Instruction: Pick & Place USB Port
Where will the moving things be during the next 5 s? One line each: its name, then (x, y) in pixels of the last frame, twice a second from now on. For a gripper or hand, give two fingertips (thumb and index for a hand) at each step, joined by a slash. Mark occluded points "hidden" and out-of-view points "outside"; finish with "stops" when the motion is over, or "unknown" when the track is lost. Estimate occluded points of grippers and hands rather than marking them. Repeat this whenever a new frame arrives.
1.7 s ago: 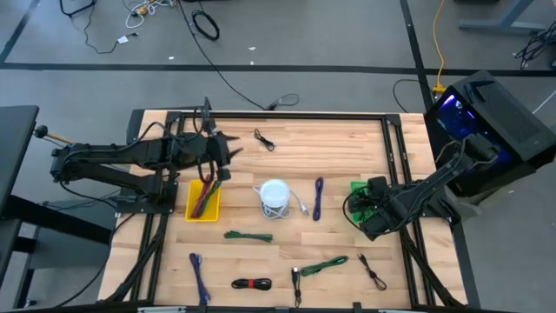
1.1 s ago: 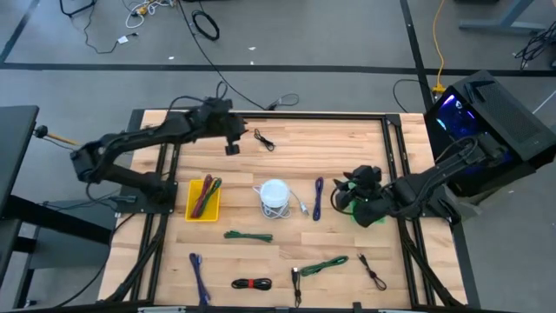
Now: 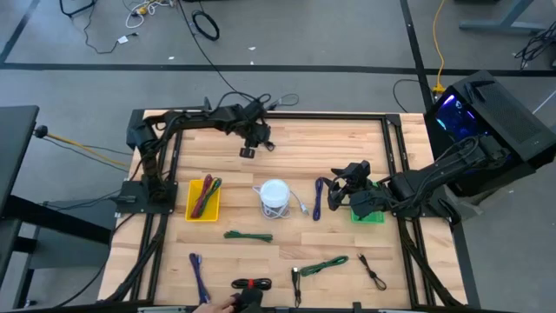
small black USB cable: (264, 140) (264, 140) (264, 140) (264, 140) (264, 140) (264, 141) (265, 142) (264, 141) (259, 139) (261, 144) (273, 155)
human hand: (234, 308)/(235, 298) (240, 306)/(238, 296) (242, 306)/(239, 296) (239, 309)/(239, 301) (237, 311)/(241, 304) (239, 311)/(244, 304) (243, 310)/(247, 301) (239, 311)/(242, 306) outside outside outside
robot's left gripper: (262, 138)/(261, 143) (265, 138)/(264, 143) (265, 140)/(264, 145) (263, 143)/(263, 143) (263, 143)/(263, 144) (268, 143)/(265, 151) (270, 142)/(268, 150) (264, 146)/(264, 146) (255, 136)/(255, 136) (260, 148)/(260, 148) (276, 168)/(276, 168)
robot's right gripper: (323, 178)/(331, 170) (322, 178)/(330, 170) (322, 177)/(330, 169) (321, 177)/(330, 169) (321, 177)/(329, 169) (320, 178)/(328, 170) (318, 178)/(326, 170) (317, 178)/(326, 169) (317, 177)/(325, 169) (299, 171)/(306, 161) (292, 176)/(296, 164)

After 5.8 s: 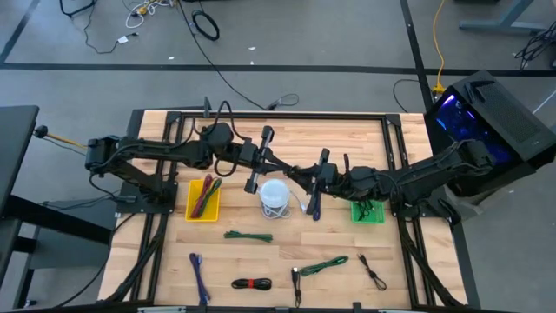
small black USB cable: (293, 171) (314, 178) (335, 185) (353, 195) (363, 201) stops
purple USB cable: (318, 198) (318, 198) (318, 198) (318, 198) (318, 198) (318, 198) (318, 198) (318, 198) (317, 198) (318, 195) (310, 166)
robot's left gripper: (290, 169)/(290, 169) (290, 164)/(289, 168) (266, 150)/(265, 157) (258, 154)/(257, 161) stops
robot's right gripper: (287, 173)/(288, 171) (290, 176)/(290, 175) (331, 187)/(331, 187) (354, 196)/(354, 196) (367, 204)/(367, 204) (366, 203)/(372, 203) (351, 192)/(359, 190) (321, 194)/(328, 190) (314, 202)/(322, 198) (318, 200)/(319, 199) (315, 164)/(315, 164)

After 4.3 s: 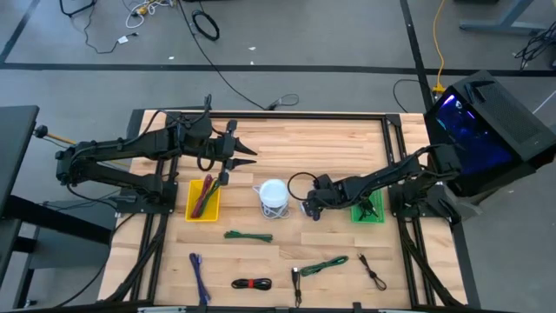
purple USB cable: (317, 198) (316, 183) (301, 152) (289, 164) (289, 159) (289, 153) (298, 139) (291, 149) stops
robot's left gripper: (257, 155)/(256, 162) (257, 155)/(256, 162) (265, 154)/(263, 162) (286, 150)/(284, 157) (288, 156)/(286, 163) (288, 155)/(286, 161) (289, 147)/(288, 154) (287, 144)/(286, 151) (287, 149)/(285, 156) (289, 152)/(287, 159) (290, 144)/(289, 153)
robot's right gripper: (313, 202)/(320, 199) (320, 184)/(320, 184) (300, 152)/(300, 152) (288, 169)/(288, 169) (291, 159)/(291, 159) (292, 151)/(292, 151) (299, 141)/(299, 141) (292, 151)/(292, 151) (288, 152)/(288, 152) stops

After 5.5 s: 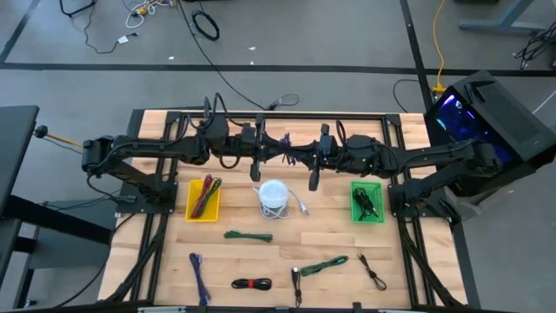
purple USB cable: (288, 150) (270, 145) (229, 150) (206, 182) (205, 196) stops
robot's left gripper: (290, 146)/(290, 148) (281, 134)/(282, 136) (222, 146)/(223, 147) (209, 181)/(210, 182) (207, 194)/(208, 194) (205, 195)/(207, 196) (206, 193)/(210, 196) (209, 216)/(211, 219) (206, 256)/(210, 258) (203, 273)/(208, 274) (204, 286)/(210, 287)
robot's right gripper: (287, 153)/(287, 152) (289, 167)/(291, 160) (295, 163)/(298, 156) (295, 162)/(297, 156) (295, 162)/(297, 156) (295, 162)/(297, 155) (294, 162)/(297, 155) (295, 162)/(298, 156) (295, 162)/(297, 156) (294, 166)/(297, 160) (295, 168)/(297, 162)

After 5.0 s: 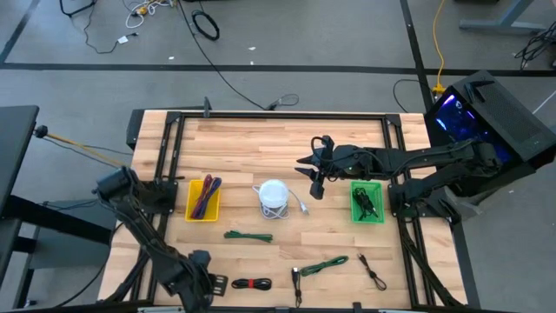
blue-violet USB cable: hidden hidden hidden hidden hidden hidden (201, 251) (196, 213) (195, 197) (199, 197) (201, 197)
robot's left gripper: (204, 286)/(210, 287) (198, 281)/(201, 282) (200, 277)/(203, 278) (193, 278)/(198, 280) (194, 277)/(207, 280) (200, 278)/(202, 279) (200, 256)/(202, 256) (195, 208)/(196, 209) (196, 188)/(197, 189) (201, 196)/(204, 197) (197, 191)/(207, 195)

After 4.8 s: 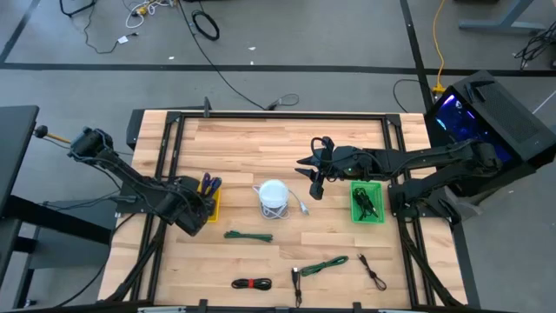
green USB cable: (248, 236) (248, 236) (248, 236) (248, 236) (248, 234) (259, 246) (243, 223) (219, 203) (208, 197) stops
robot's left gripper: (200, 193)/(207, 196) (212, 195)/(221, 202) (255, 212)/(257, 225) (253, 226)/(252, 238) (249, 232)/(250, 240) (259, 247)/(259, 248) (247, 224)/(247, 225) (222, 203)/(223, 204) (211, 195)/(212, 195) stops

